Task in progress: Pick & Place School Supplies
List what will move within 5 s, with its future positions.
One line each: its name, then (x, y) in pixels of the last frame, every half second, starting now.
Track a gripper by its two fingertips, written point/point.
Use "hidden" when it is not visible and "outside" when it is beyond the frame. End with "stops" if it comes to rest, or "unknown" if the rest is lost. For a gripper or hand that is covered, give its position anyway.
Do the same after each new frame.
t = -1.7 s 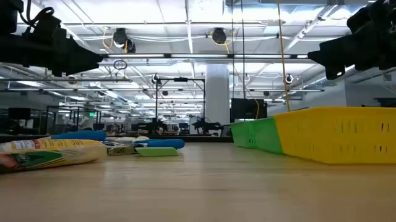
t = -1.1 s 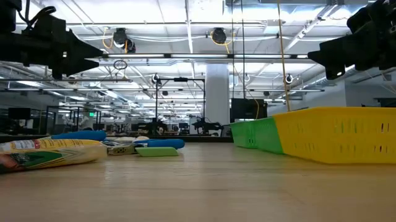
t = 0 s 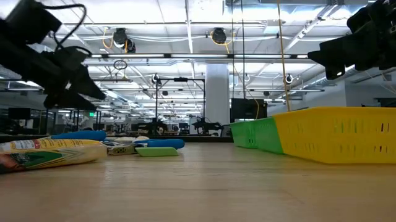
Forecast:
yellow crayon box: hidden hidden hidden hidden hidden hidden hidden hidden hidden (104, 104) (165, 46)
robot's left gripper: (96, 110)/(106, 101) (30, 130)/(55, 129) (40, 144)/(65, 141) (47, 145)/(69, 146) (29, 142)/(58, 143) (47, 143)/(77, 139) (31, 152)/(59, 153) (29, 151)/(54, 154) (43, 151)/(55, 152) (100, 106)/(105, 104) (164, 56)/(166, 53)

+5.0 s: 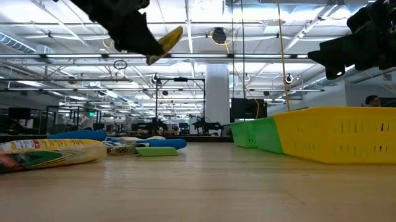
yellow crayon box: (165, 46) (171, 52) (178, 58) (184, 64) (190, 65) (191, 63) (200, 65) (219, 70) (239, 75) (251, 78) hidden
robot's left gripper: (164, 56)/(166, 53) (176, 67)/(177, 68) (170, 69)/(170, 75) (183, 66)/(183, 73) (189, 63)/(189, 69) (189, 62)/(190, 69) (189, 63)/(190, 69) (187, 64)/(191, 71) (188, 67)/(195, 73) (188, 73)/(196, 76) (189, 73)/(196, 76)
robot's right gripper: (315, 83)/(307, 88) (311, 47)/(303, 58) (294, 71)/(292, 81) (232, 56)/(238, 75) (198, 58)/(206, 76) (195, 66)/(202, 80) (197, 69)/(199, 75) (200, 69)/(201, 72) (229, 72)/(230, 74) (261, 102)/(262, 103) (264, 107)/(266, 109)

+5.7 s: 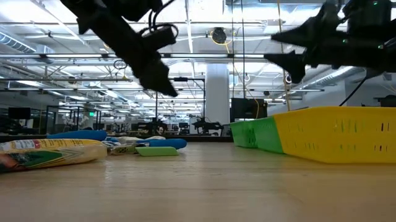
robot's left gripper: (170, 90)/(175, 97) (111, 110)/(117, 119) (98, 120)/(102, 130) (91, 140)/(92, 140) (100, 130)/(96, 135) (97, 136)/(89, 142) (92, 145)/(84, 150) (96, 133)/(89, 136) (88, 138)/(78, 143) (82, 146)/(73, 150) (89, 145)/(86, 147)
robot's right gripper: (267, 48)/(261, 65) (277, 36)/(266, 53) (276, 38)/(266, 55) (277, 38)/(266, 56) (277, 38)/(266, 56) (276, 42)/(266, 60) (276, 42)/(266, 60) (276, 43)/(266, 61) stops

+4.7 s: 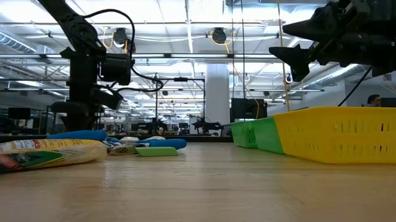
yellow crayon box: hidden (110, 129) (142, 96) (175, 62) (185, 60) (189, 66) (194, 72) (202, 72) (212, 71) (223, 72) (241, 78)
robot's left gripper: (83, 147)/(77, 149) (98, 133)/(96, 135) (147, 90)/(146, 94) (178, 59)/(177, 63) (173, 81)/(171, 88) (184, 76)/(182, 83) (191, 72)/(190, 79) (190, 73)/(191, 79) (195, 67)/(200, 75) (201, 64)/(191, 61) (171, 35)/(164, 25)
robot's right gripper: (276, 45)/(266, 63) (275, 46)/(266, 63) (261, 63)/(261, 80) (224, 69)/(229, 85) (198, 69)/(205, 84) (198, 75)/(205, 90) (198, 77)/(204, 88) (200, 82)/(202, 86) (207, 82)/(208, 85) (228, 72)/(229, 75) (261, 82)/(261, 84)

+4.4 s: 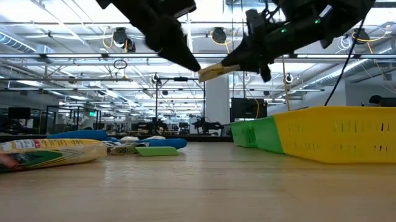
yellow crayon box: (219, 70) (237, 77) (256, 84) (271, 92) (272, 106) (273, 114) (273, 114) hidden hidden hidden hidden
robot's left gripper: (199, 67)/(197, 68) (179, 37)/(172, 27) (160, 33)/(158, 20) (162, 37)/(160, 24) (162, 37)/(160, 23) (162, 37)/(160, 23) (162, 37)/(160, 23) (161, 39)/(160, 20) (153, 67)/(155, 50) (131, 124)/(142, 118) (129, 137)/(140, 129)
robot's right gripper: (222, 74)/(223, 77) (256, 79)/(257, 80) (269, 91)/(269, 92) (276, 107)/(276, 108) (279, 121)/(279, 121) (282, 132)/(282, 132) (280, 128)/(281, 129) (274, 114)/(276, 117) (269, 64)/(266, 71) (264, 69)/(262, 74) (264, 68)/(262, 73)

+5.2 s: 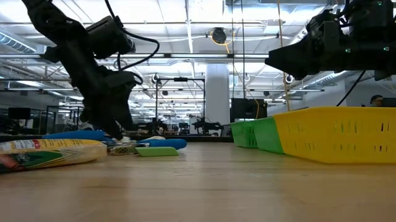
yellow crayon box: hidden hidden (109, 141) (110, 141) (108, 142) (116, 136) (128, 128) (140, 120) (150, 111) (160, 102) (164, 98)
utensil with long blue handle: (74, 136) (69, 136) (66, 137) stops
robot's left gripper: (112, 141)/(123, 134) (86, 129)/(98, 123) (102, 137)/(112, 132) (93, 148)/(103, 147) (87, 142)/(94, 147) (90, 146)/(98, 148) (93, 145)/(99, 147) (128, 117)/(131, 117) (153, 94)/(155, 89) (156, 91)/(158, 85) (156, 91)/(158, 85)
robot's right gripper: (264, 68)/(262, 73) (263, 69)/(262, 74) (263, 69)/(262, 74) (263, 69)/(261, 74) (263, 69)/(261, 74) (263, 69)/(261, 74) (263, 69)/(261, 74) (260, 68)/(258, 74) (254, 72)/(253, 77) (225, 95)/(225, 96) (180, 109)/(185, 105)

